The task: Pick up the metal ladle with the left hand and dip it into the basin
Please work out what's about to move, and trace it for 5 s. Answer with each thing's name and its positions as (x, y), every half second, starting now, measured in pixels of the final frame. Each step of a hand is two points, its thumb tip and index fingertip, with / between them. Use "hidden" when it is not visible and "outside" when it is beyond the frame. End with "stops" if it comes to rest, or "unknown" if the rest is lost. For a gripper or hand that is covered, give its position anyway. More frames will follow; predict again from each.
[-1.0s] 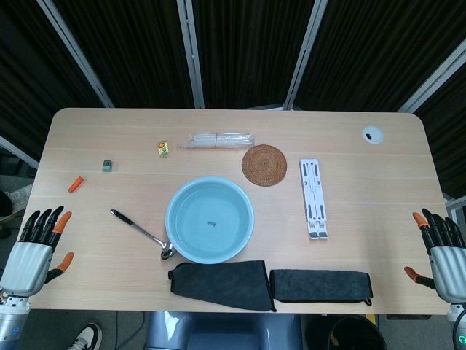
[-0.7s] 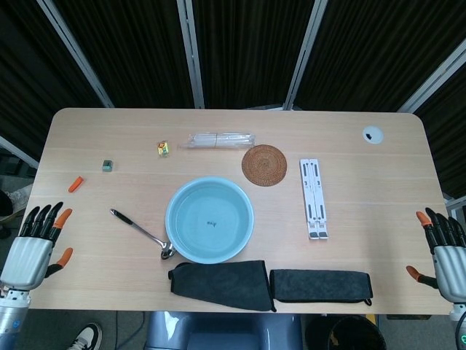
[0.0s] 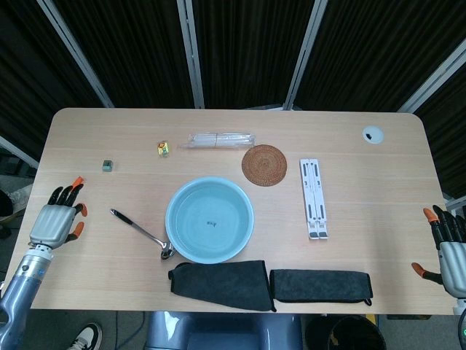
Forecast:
metal ladle with black handle: (146, 233) (146, 233) (146, 233) (146, 233) (146, 233) (146, 233) (146, 233) (146, 233) (147, 236) (145, 242) (143, 256)
left robot hand: (82, 222)/(85, 215) (109, 223)/(111, 206) (141, 236)/(145, 222) (141, 240)/(145, 229) (131, 235)/(132, 227) (132, 231)/(134, 225) (134, 230)/(135, 225) (134, 230)/(135, 226) (134, 231)/(135, 228) (130, 238)/(131, 234) (125, 251)/(127, 246)
right robot hand: (413, 263)/(424, 209) (422, 262)/(438, 207) (424, 260)/(441, 206) (426, 260)/(444, 205) (425, 259)/(442, 205) (424, 259)/(441, 205) (424, 258)/(441, 204) (424, 257)/(441, 203) (423, 258)/(440, 204) stops

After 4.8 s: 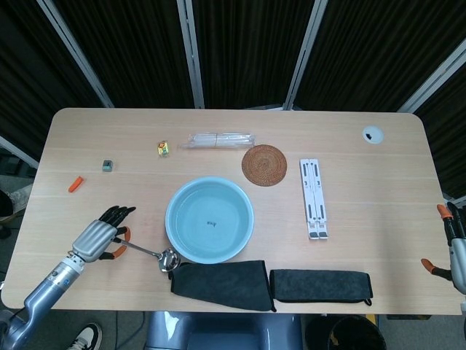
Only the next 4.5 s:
metal ladle with black handle: (143, 250) (143, 264) (145, 272) (153, 255) (158, 229) (166, 210) (188, 205) (202, 207) (208, 214) (205, 218)
left robot hand: (125, 246)/(127, 241) (125, 258)/(127, 254) (126, 266)/(128, 261) (133, 249)/(135, 244) (138, 224)/(140, 220) (147, 206)/(148, 202) (171, 201)/(172, 197) (185, 202)/(186, 198) (191, 207)/(192, 204) (187, 211)/(189, 207)
right robot hand: (422, 260)/(438, 205) (422, 262)/(439, 208) (423, 265)/(440, 210) (422, 267)/(441, 212) (419, 268)/(435, 213) (416, 267)/(431, 211) (418, 264)/(432, 209) (421, 265)/(437, 209) stops

